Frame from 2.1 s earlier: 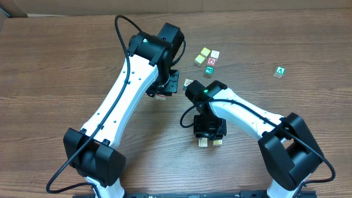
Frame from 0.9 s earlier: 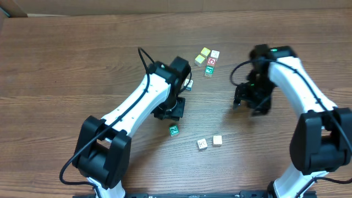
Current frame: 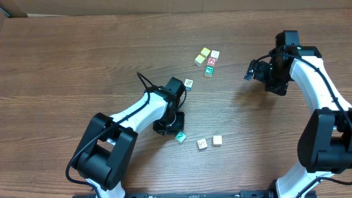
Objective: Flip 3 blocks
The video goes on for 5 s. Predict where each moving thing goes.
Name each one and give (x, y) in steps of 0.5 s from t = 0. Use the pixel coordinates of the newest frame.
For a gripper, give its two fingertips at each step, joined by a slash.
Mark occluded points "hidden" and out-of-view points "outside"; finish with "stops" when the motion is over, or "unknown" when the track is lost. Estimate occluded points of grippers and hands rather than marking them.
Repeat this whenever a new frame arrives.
green letter block: (180, 137) (191, 148) (191, 148) (192, 148) (194, 148) (195, 148) (197, 148) (199, 146) stops
white picture block: (202, 145) (202, 145) (202, 145) (202, 145) (202, 145) (203, 145) (204, 144) (207, 144) stops
robot's left gripper: (175, 133)/(176, 133) (184, 145)/(184, 145) (180, 147)/(180, 147) (179, 154)/(179, 154) (187, 145)/(187, 145) (184, 153)/(185, 153) (189, 150)/(191, 151) (191, 148)/(193, 148) stops
robot's right gripper: (245, 78)/(268, 89) (245, 72)/(268, 82) (245, 72)/(268, 82) (245, 72)/(268, 82) (245, 81)/(268, 92) (245, 99)/(269, 111) (242, 118)/(242, 118) (234, 134)/(234, 134) (233, 132)/(233, 132) (219, 127)/(219, 127) (220, 128)/(220, 128)

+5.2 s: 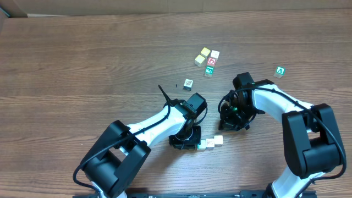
robot's right gripper: (220, 130)/(220, 130) (221, 130)/(221, 130) (219, 132)/(219, 132) (217, 135)/(217, 135) (218, 136)/(218, 136) (217, 137)/(217, 137) (217, 138)/(218, 138) (219, 127)/(226, 130) (231, 137)/(231, 137) (225, 138)/(225, 138) (222, 138)/(222, 138)

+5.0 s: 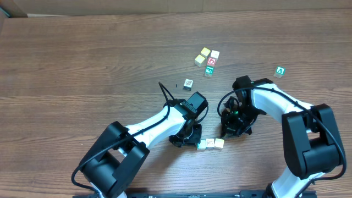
robot's left gripper: (188, 144)/(193, 144) (189, 144)/(190, 144) (189, 144)/(189, 144) (189, 144)/(190, 144) (189, 143)/(191, 143) (189, 143)/(191, 143) (189, 143)/(191, 143) (189, 143)/(191, 143) (189, 143)/(191, 143) (185, 143)/(185, 143) (186, 147)/(186, 147)
robot's right gripper: (222, 138)/(222, 138) (222, 135)/(222, 135) (229, 140)/(229, 140) (225, 140)/(225, 140) (222, 138)/(222, 138) (224, 136)/(224, 136) (229, 144)/(229, 144) (223, 141)/(223, 141) (222, 140)/(223, 140) (223, 130)/(234, 136) (234, 137)/(234, 137)

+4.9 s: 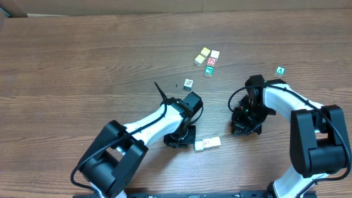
green letter block: (199, 146) (200, 146) (202, 146) (202, 146) (202, 146) (202, 146) (200, 146) (199, 147) (199, 147) (198, 147) (194, 154)
robot's left gripper: (184, 147)/(184, 147) (193, 148)/(194, 148) (193, 151)/(193, 150) (194, 150)/(195, 150) (194, 150)/(195, 149) (194, 149)/(195, 149) (188, 145)/(188, 145) (181, 143)/(181, 143) (188, 147)/(188, 147) stops
robot's right gripper: (233, 135)/(233, 135) (231, 138)/(231, 138) (228, 140)/(228, 140) (224, 141)/(224, 141) (224, 143)/(224, 143) (223, 144)/(224, 145) (221, 136)/(236, 142) (233, 137)/(234, 138) (224, 138)/(224, 138) (223, 140)/(223, 140) (218, 143)/(218, 143)

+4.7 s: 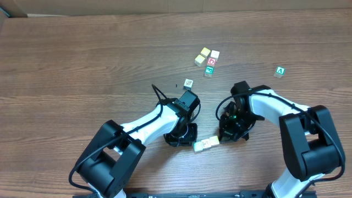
green letter block: (198, 147) (191, 160) (190, 163) (190, 163) (190, 163) (190, 163) (192, 162) (192, 162) hidden (200, 159) (199, 159)
white picture block: (206, 144) (199, 149) (197, 150) (197, 150) (197, 150) (197, 150) (197, 150) (197, 150) (199, 149) stops
yellow-topped block: (215, 141) (204, 142) stops
robot's left gripper: (189, 145)/(189, 145) (185, 144)/(185, 144) (171, 143)/(172, 143) (183, 162)/(183, 161) (182, 169)/(182, 169) (182, 173)/(182, 173) (186, 171)/(186, 171) (169, 155)/(169, 155) (184, 172)/(184, 172) (192, 165)/(192, 165) (182, 152)/(183, 152)
robot's right gripper: (219, 142)/(219, 142) (212, 139)/(221, 143) (214, 137)/(223, 140) (213, 128)/(213, 128) (213, 128)/(213, 128) (214, 130)/(214, 130) (214, 130)/(214, 130) (215, 134)/(215, 134) (215, 134)/(215, 134) (215, 134)/(215, 134) (220, 142)/(220, 142)

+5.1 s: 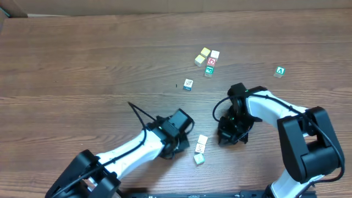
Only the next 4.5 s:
green letter block: (199, 159) (199, 159) (199, 159) hidden hidden hidden hidden (195, 151) stops
robot's left gripper: (179, 147)/(179, 147) (163, 133)/(164, 133) (162, 132)/(162, 132) (162, 132)/(162, 132) (162, 132)/(162, 132) (161, 132)/(161, 132) (161, 132)/(161, 132) (159, 131)/(159, 131) (160, 76)/(170, 72) (177, 87)/(190, 88)
robot's right gripper: (220, 146)/(220, 146) (219, 161)/(219, 161) (221, 146)/(221, 146) (204, 173)/(204, 173) (197, 169)/(197, 169) (194, 164)/(194, 164) (186, 155)/(186, 155) (208, 111)/(210, 112) (228, 97)/(249, 109) (230, 97)/(252, 109)

